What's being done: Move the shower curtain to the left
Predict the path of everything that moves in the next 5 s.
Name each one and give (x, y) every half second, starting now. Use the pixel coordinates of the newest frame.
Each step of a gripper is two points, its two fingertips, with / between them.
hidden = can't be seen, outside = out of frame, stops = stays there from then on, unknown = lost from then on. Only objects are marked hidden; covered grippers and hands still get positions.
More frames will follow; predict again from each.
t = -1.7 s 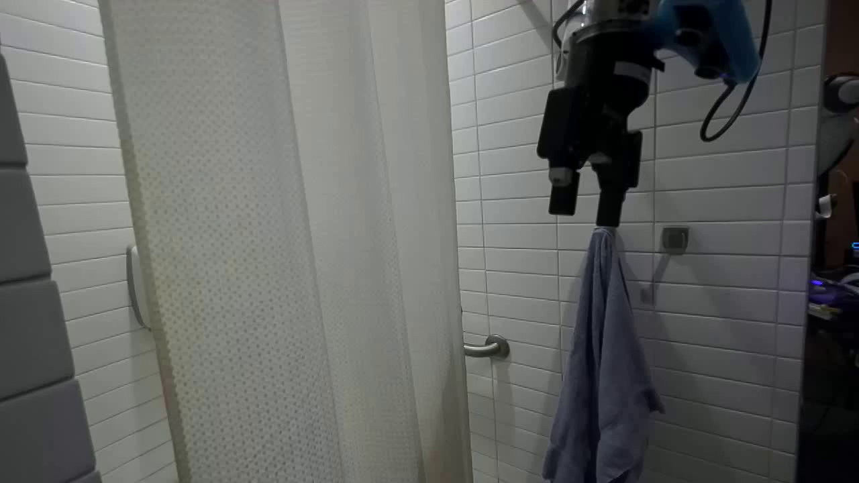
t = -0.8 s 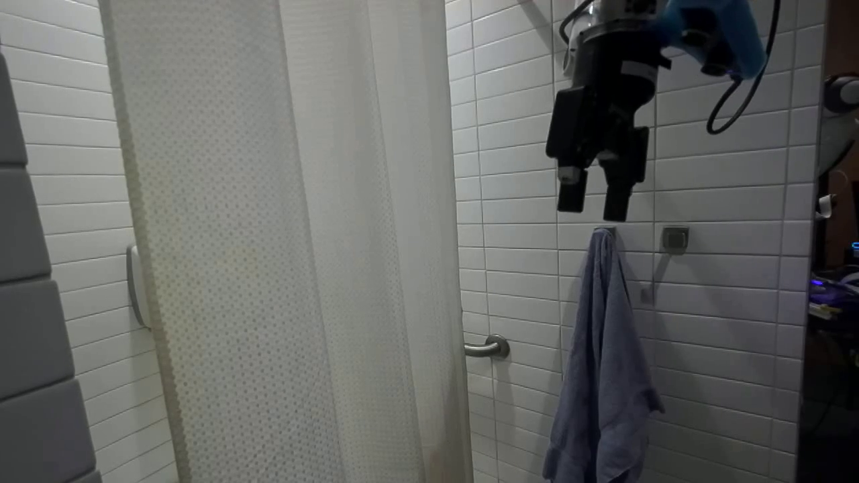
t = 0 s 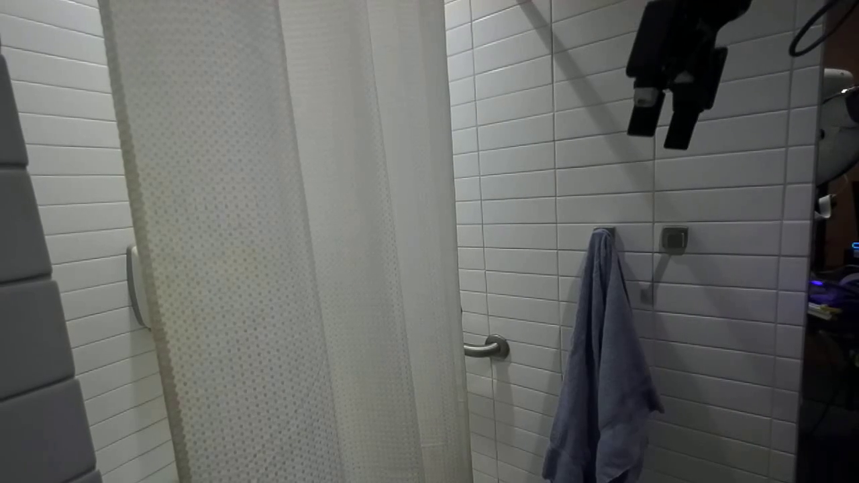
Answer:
gripper: (671, 154)/(639, 143) (672, 169)/(639, 154) (633, 225)/(601, 214) (561, 230)/(532, 229) (547, 231)/(517, 230) (542, 214)/(516, 214) (506, 210)/(486, 207) (484, 205)/(469, 199) (463, 205)/(450, 198) (445, 208)/(434, 200) (438, 210)/(433, 206)

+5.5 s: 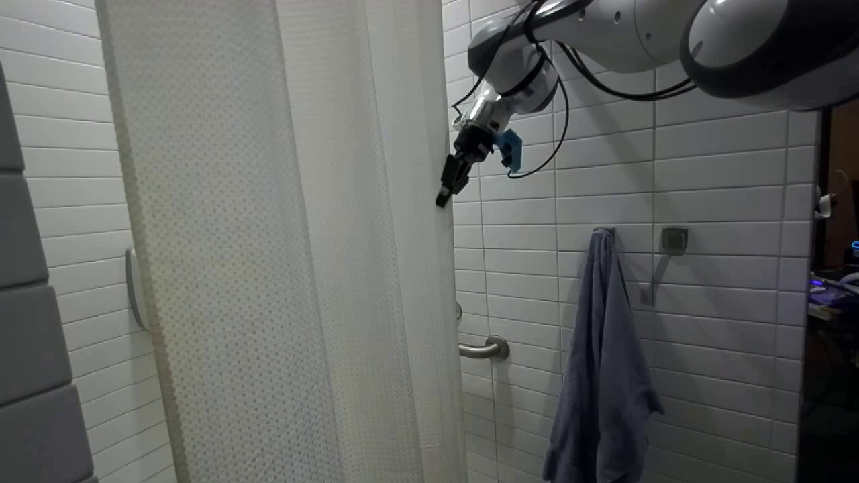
white shower curtain: (293, 236) (290, 237) (288, 237) (281, 237) (267, 237) (253, 237) (234, 238) (213, 239) (193, 240) (167, 239) (146, 238)
gripper: (438, 208)/(438, 208) (439, 209)/(439, 208) (430, 211)/(430, 210) (427, 215)/(427, 215) (395, 221)/(395, 221) (354, 223)/(354, 223) (313, 230)/(313, 230) (284, 237)/(284, 237) (263, 246)/(263, 245) (230, 255)/(231, 254) (201, 262)/(202, 261)

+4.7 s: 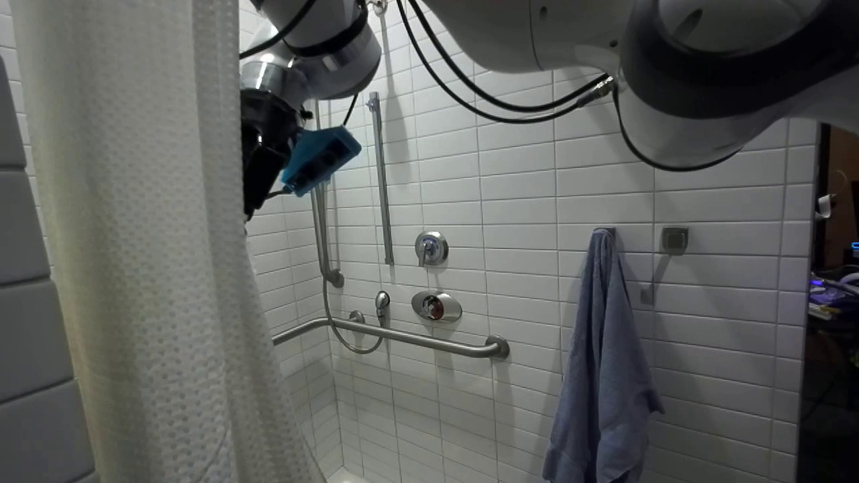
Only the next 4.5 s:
white shower curtain: (157, 239) (141, 238) (141, 237) (147, 239) (149, 239) (150, 237) (188, 236) stops
gripper: (219, 258)/(220, 257) (197, 263)/(198, 262) (200, 264)/(200, 263) (214, 263)/(215, 262) (217, 263)/(218, 262) (224, 253)/(231, 248) (306, 202)/(324, 188) (384, 146)/(394, 129) (432, 135)/(428, 124) (494, 157)/(477, 150)

